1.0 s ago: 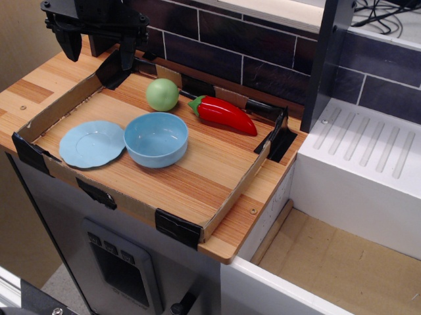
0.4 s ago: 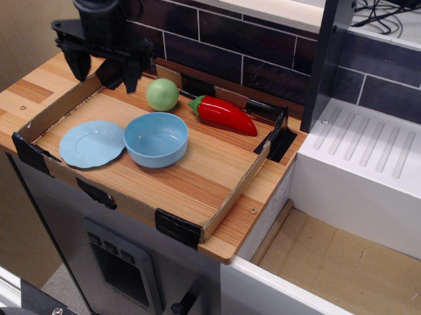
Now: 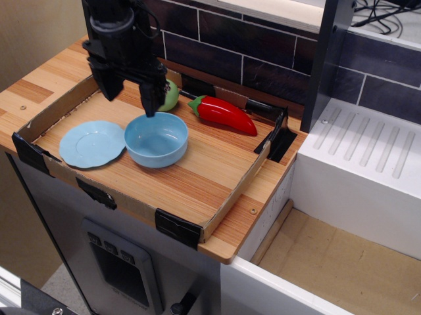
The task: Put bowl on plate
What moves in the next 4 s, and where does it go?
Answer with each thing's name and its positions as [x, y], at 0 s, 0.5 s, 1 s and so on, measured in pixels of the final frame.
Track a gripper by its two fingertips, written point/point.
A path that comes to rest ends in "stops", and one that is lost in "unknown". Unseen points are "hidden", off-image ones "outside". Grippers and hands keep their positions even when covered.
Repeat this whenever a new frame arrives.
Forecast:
light blue bowl: [156, 140] [160, 142] [164, 145] [136, 135] [107, 126] [79, 116] [77, 125] [80, 131] [82, 133]
black robot gripper: [111, 100]/[151, 116] [123, 117]/[152, 132] [136, 134]/[153, 147] [106, 125]/[121, 136] [76, 116]/[89, 125] [47, 107]/[57, 114] [44, 115]/[54, 122] [44, 112]/[61, 119] [41, 98]/[68, 106]

